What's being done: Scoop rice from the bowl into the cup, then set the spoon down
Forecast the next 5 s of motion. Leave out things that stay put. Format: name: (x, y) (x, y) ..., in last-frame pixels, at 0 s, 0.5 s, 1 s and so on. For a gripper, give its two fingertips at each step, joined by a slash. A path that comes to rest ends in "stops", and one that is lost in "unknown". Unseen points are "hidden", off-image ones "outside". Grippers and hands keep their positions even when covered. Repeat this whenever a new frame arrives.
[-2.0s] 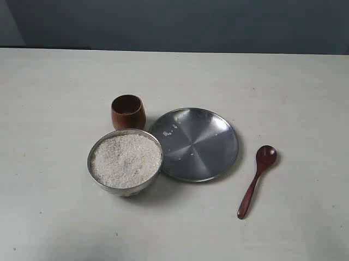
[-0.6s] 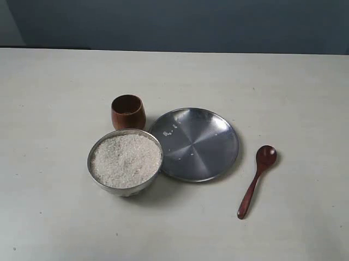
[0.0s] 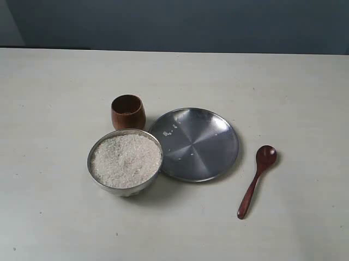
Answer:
dark red wooden spoon: (257, 179) (257, 179) (257, 179) (257, 179) (257, 179) (257, 179) (257, 179) (257, 179) (257, 179) (269, 184) (272, 185)
robot's right gripper: outside outside outside outside (312, 114)/(312, 114) (279, 145)/(279, 145) (252, 174)/(252, 174) (247, 180)/(247, 180) (236, 188)/(236, 188) (259, 201)/(259, 201) (285, 189)/(285, 189)

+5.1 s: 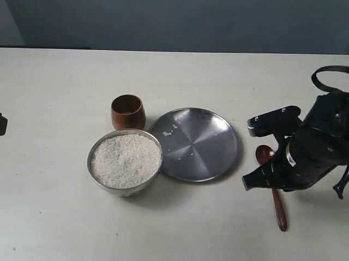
dark red wooden spoon: (272, 185) (272, 185) (268, 180) (249, 159) (231, 137) (219, 123) hidden hidden hidden hidden hidden
robot's right gripper: (282, 185)/(283, 185) (266, 194)/(285, 191) (273, 220)/(287, 218) (279, 194)/(289, 192) (286, 159)/(294, 152) (244, 161)/(248, 150) (204, 147)/(206, 136) (196, 153)/(197, 142) (185, 172)/(186, 160) (185, 189)/(188, 178) (177, 195)/(183, 184)

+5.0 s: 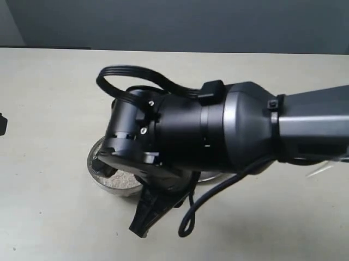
dark red wooden spoon: hidden (151, 171) hidden hidden hidden hidden (152, 177) (145, 177) (142, 174) (140, 166) (139, 160)
robot's right gripper: (177, 195)/(183, 184) (175, 193)/(181, 183) (192, 171)/(197, 161) (199, 175)/(203, 164) (189, 182)/(191, 170) (183, 200)/(187, 188) (172, 203)/(178, 192) (165, 205)/(172, 195) (160, 203)/(168, 193) (152, 186)/(163, 179) (149, 193)/(160, 187)

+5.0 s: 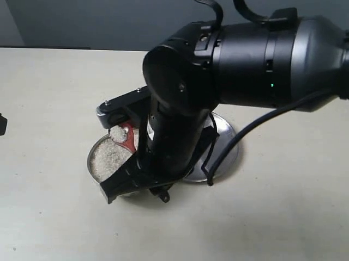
dark red wooden spoon: (139, 160) (146, 151) (155, 127) (147, 92) (152, 97) (154, 102) (153, 107) (157, 106) (159, 107) hidden hidden
robot's right gripper: (149, 194)/(160, 187) (155, 187)/(165, 181) (172, 157)/(181, 152) (162, 111)/(171, 106) (170, 123)/(177, 118) (174, 125)/(181, 119) (172, 126)/(178, 119) (183, 126)/(187, 118) (183, 123)/(187, 114) (184, 114)/(187, 105) (186, 108)/(188, 99)

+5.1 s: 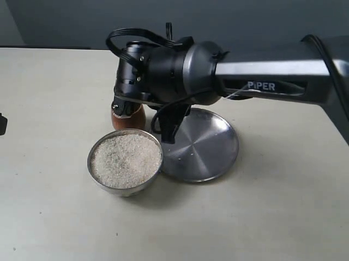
dark red wooden spoon: hidden (159, 104) (180, 109) (191, 127) (190, 137) (192, 139) stops
robot's right gripper: (185, 108)/(186, 99) (188, 110)/(190, 101) (191, 122)/(199, 117) (204, 162)/(212, 158) (200, 159)/(207, 155) (202, 164)/(209, 160) (204, 166)/(219, 157) (239, 116)/(256, 104) (310, 84)/(311, 84) outside outside

